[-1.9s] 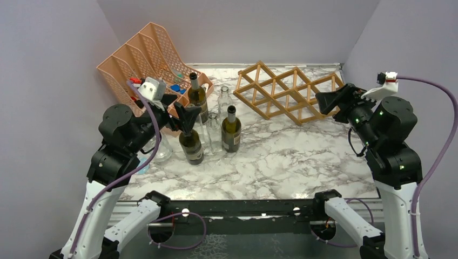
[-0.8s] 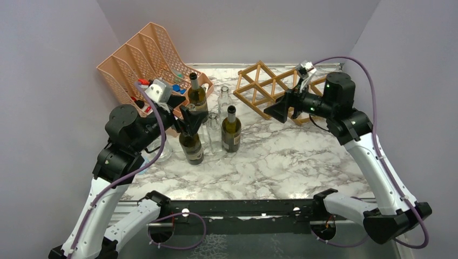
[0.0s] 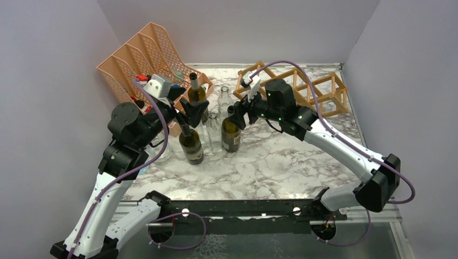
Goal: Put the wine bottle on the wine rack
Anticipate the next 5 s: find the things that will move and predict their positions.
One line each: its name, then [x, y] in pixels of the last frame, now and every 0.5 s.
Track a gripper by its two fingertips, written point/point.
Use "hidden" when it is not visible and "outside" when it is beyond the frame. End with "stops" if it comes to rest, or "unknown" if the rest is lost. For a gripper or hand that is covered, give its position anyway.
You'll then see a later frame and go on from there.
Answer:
green wine bottle with brown label: [230, 132] [231, 132] [238, 134] [254, 134] [264, 132] [265, 130] [266, 130] [271, 133] [274, 123] [273, 117] [271, 116]
robot's left gripper: [186, 88]/[208, 100] [186, 88]/[208, 101] [194, 90]/[214, 105] [228, 105]/[240, 121] [259, 122]/[270, 142] [261, 120]/[275, 138] [263, 122]/[274, 138] [266, 123]/[272, 142] [280, 107]/[279, 124] [282, 106]/[276, 120] [282, 109]/[274, 121]
robot's right gripper: [227, 119]/[238, 107] [225, 115]/[231, 108] [232, 117]/[235, 113] [256, 112]/[261, 109] [273, 105]/[279, 104] [275, 104]/[281, 103] [278, 105]/[284, 105] [301, 109]/[318, 106] [293, 129]/[310, 125] [286, 148]/[299, 143] [279, 150]/[289, 146]

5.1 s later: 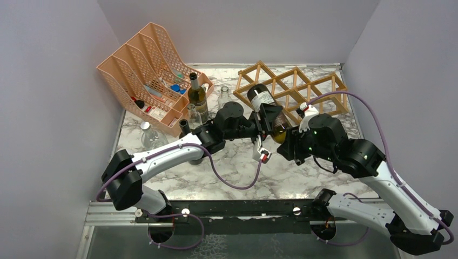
green wine bottle with brown label: [271, 116] [271, 116] [289, 108] [288, 122] [277, 136] [274, 136] [269, 128] [270, 121] [272, 114] [272, 110] [273, 107]
robot's left gripper: [282, 109]/[275, 121] [281, 108]/[273, 120] [283, 100]/[276, 117] [262, 79]/[274, 107] [238, 99]/[257, 114] [229, 109]/[250, 120] stops
robot's right gripper: [278, 149]/[288, 146] [277, 148]/[283, 146] [288, 140]/[294, 140] [287, 151]/[293, 151] [276, 165]/[281, 165] [270, 160]/[276, 161] [264, 152]/[270, 152] [265, 144]/[271, 146] [265, 135]/[271, 136] [266, 131]/[271, 133] [264, 127]/[269, 129]

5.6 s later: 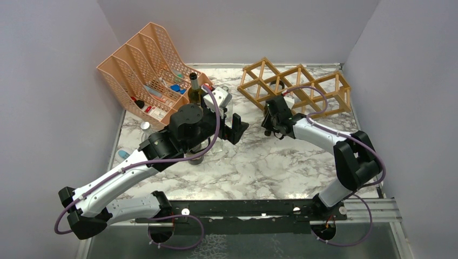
green wine bottle with cream label: [190, 145] [190, 145] [190, 145] [190, 145] [190, 145] [190, 145] [190, 145] [197, 147] [213, 154] [237, 153] [253, 150]
robot's left gripper: [228, 109]/[248, 124] [228, 110]/[248, 124] [228, 110]/[248, 124] [225, 110]/[246, 123] [208, 101]/[232, 113] [164, 90]/[193, 95] [145, 88]/[175, 90] [145, 89]/[175, 91] [148, 92]/[178, 95] [181, 99]/[207, 109] [231, 125]/[246, 145]
robot's right gripper: [264, 123]/[269, 125] [262, 115]/[272, 119] [262, 111]/[276, 116] [269, 110]/[285, 112] [249, 115]/[260, 110] [216, 126]/[224, 117] [186, 127]/[193, 119] [178, 129]/[183, 123] [190, 135]/[193, 129] [232, 136]/[237, 131] [255, 128]/[261, 124]

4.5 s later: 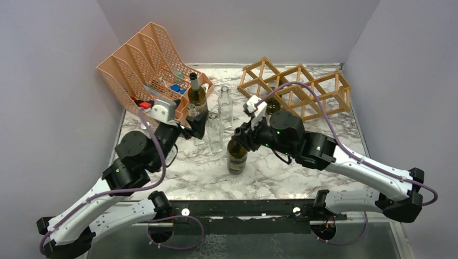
green wine bottle with cream label: [237, 153] [253, 150] [259, 150] [260, 149] [261, 146] [269, 137] [277, 125] [276, 120] [273, 120] [274, 119] [287, 111]
robot's left gripper: [182, 100]/[208, 110] [231, 126]/[246, 145] [252, 142]/[260, 163] [261, 146]/[266, 165] [262, 141]/[266, 160] [271, 123]/[272, 143] [283, 107]/[279, 121] [285, 108]/[278, 119] [283, 110]/[275, 120] [284, 107]/[274, 120] [270, 94]/[272, 117]
robot's right gripper: [233, 135]/[237, 130] [255, 128]/[261, 124] [262, 129]/[268, 125] [263, 130]/[269, 126] [267, 130]/[280, 121] [284, 130]/[299, 123] [291, 144]/[308, 141] [283, 155]/[296, 152] [274, 156]/[284, 154] [278, 155]/[284, 154] [289, 149]/[296, 149]

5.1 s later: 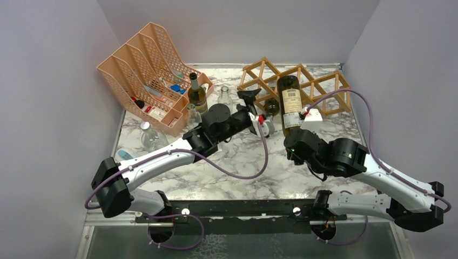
green wine bottle with brown label: [273, 102] [273, 102] [273, 102] [273, 101] [272, 99] [272, 97] [270, 96] [267, 94] stops
green wine bottle with cream label: [291, 109] [293, 117] [297, 129] [303, 134] [303, 129] [303, 124] [301, 119] [299, 115] [297, 110] [295, 104] [295, 99]
wooden lattice wine rack: [295, 89] [295, 89] [295, 89] [295, 89] [293, 86] [292, 83] [290, 81] [286, 81] stops
robot's left gripper: [261, 89]/[269, 113] [232, 91]/[254, 103] [236, 105]/[257, 116] [239, 110]/[258, 124] [237, 109]/[256, 126] stops
robot's right gripper: [289, 146]/[296, 146] [290, 143]/[297, 143] [293, 156]/[300, 157] [294, 160]/[300, 162] [292, 151]/[298, 153] [294, 146]/[300, 148] [296, 143]/[302, 145] [296, 139]/[302, 139] [294, 135]/[299, 136] [290, 128]/[295, 129] [290, 122]/[295, 123]

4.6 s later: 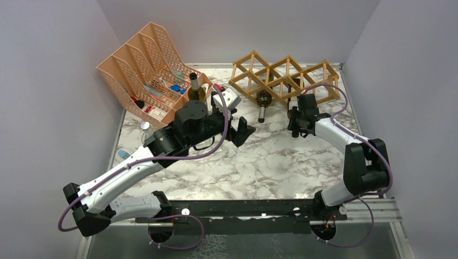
clear glass bottle: hidden hidden hidden hidden hidden [225, 107] [225, 107] [225, 107] [233, 113] [252, 130] [261, 139]
robot's left gripper: [238, 111]/[255, 128] [238, 111]/[256, 128] [238, 111]/[256, 128] [237, 110]/[255, 126] [218, 98]/[241, 111] [198, 90]/[224, 99] [191, 92]/[218, 99] [192, 95]/[219, 102] [199, 96]/[224, 104] [228, 112]/[248, 126] [244, 139]/[256, 157]
robot's right gripper: [289, 127]/[295, 128] [289, 121]/[295, 122] [288, 107]/[300, 109] [293, 105]/[306, 108] [275, 110]/[286, 109] [234, 102]/[245, 99] [218, 94]/[229, 90] [218, 94]/[223, 91] [230, 99]/[235, 96] [260, 112]/[266, 109] [270, 123]/[275, 120]

